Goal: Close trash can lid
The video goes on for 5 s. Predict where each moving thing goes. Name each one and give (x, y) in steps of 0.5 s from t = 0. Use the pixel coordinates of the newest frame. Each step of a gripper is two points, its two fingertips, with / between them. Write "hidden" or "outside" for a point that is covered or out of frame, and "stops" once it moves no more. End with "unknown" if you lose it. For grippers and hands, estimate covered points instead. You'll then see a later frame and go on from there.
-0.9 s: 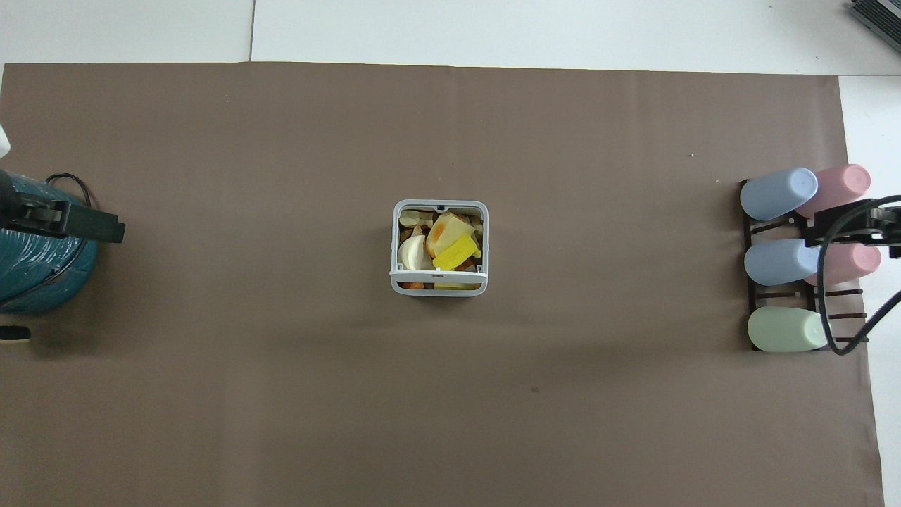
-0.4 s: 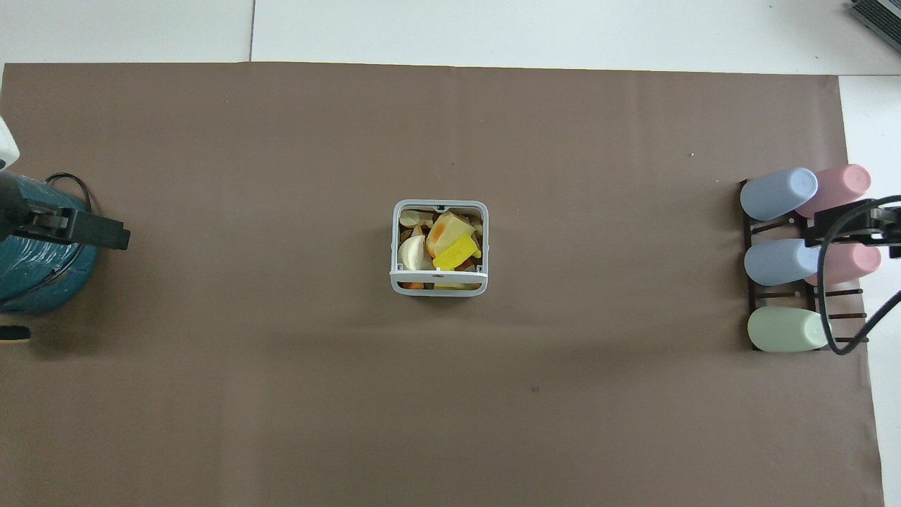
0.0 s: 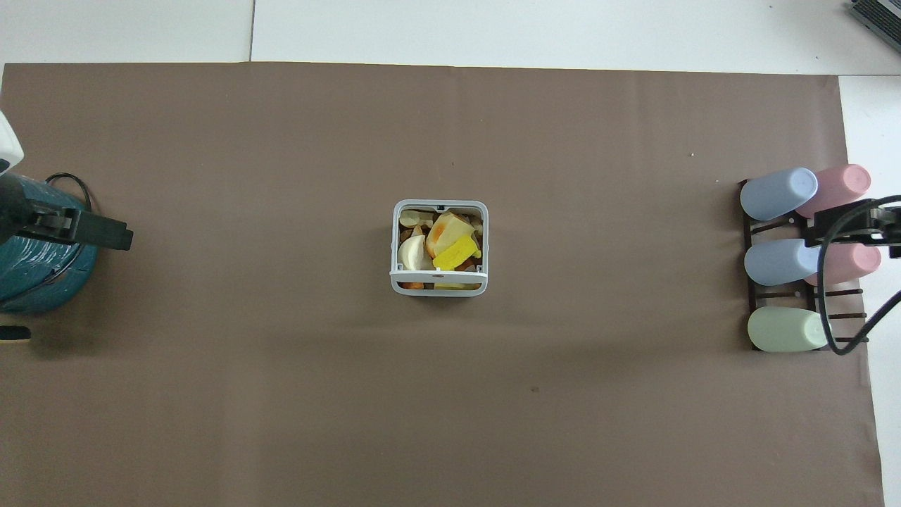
white trash can lid: (439, 279) (439, 279) (439, 279) (439, 277) (439, 264) (439, 254) stops
robot's left gripper: (183, 241)/(106, 226) (318, 265)/(246, 245) (417, 291)/(367, 277) (430, 271)/(430, 271) (440, 228)/(439, 228) (450, 211)/(450, 211) (451, 210)/(450, 210) (402, 226)/(401, 226) (332, 220)/(305, 219) (235, 204)/(166, 202) (116, 202)/(34, 194)

